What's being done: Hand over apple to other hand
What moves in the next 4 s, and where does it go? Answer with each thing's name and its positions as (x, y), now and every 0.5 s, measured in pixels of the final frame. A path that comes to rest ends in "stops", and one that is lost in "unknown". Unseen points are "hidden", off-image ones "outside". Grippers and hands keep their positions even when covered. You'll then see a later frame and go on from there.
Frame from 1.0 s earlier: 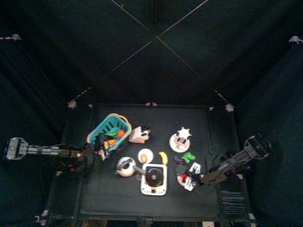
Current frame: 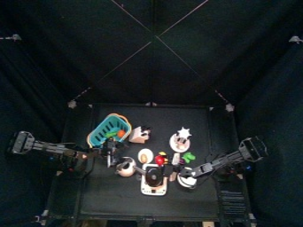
red apple: (160, 160) (156, 157) (153, 153) (151, 151) stops
robot's left gripper: (127, 154) (137, 152) (144, 153) (148, 153) stops
robot's right gripper: (161, 162) (154, 157) (154, 155) (153, 154) (153, 155) (153, 154) (152, 154) (152, 157) (153, 157)

